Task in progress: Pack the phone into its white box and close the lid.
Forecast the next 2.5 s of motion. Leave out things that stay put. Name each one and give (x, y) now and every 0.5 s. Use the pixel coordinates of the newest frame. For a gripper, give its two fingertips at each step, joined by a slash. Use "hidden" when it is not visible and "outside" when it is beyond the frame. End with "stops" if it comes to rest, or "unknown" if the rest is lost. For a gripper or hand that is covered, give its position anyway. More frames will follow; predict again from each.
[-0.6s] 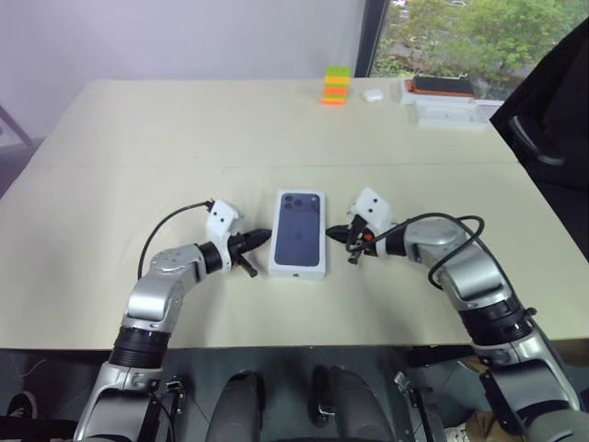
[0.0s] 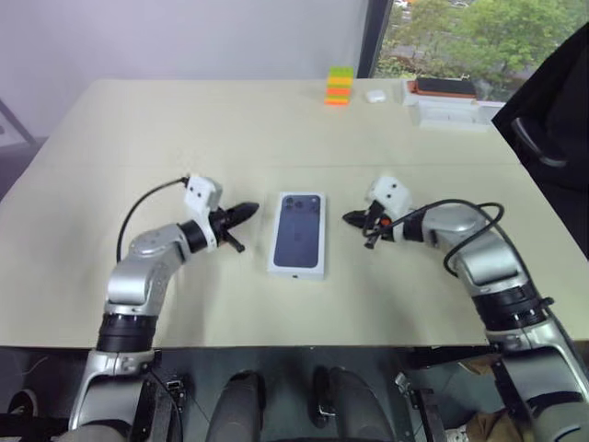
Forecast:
left gripper: (258, 204)/(259, 206) (290, 203)/(291, 206) (291, 212)/(292, 214) (284, 230)/(284, 232) (270, 231)/(275, 238) (202, 199)/(221, 219)
right gripper: (342, 216)/(342, 218) (318, 201)/(318, 203) (312, 216)/(312, 218) (318, 237)/(318, 239) (325, 243)/(323, 250) (362, 207)/(351, 235)

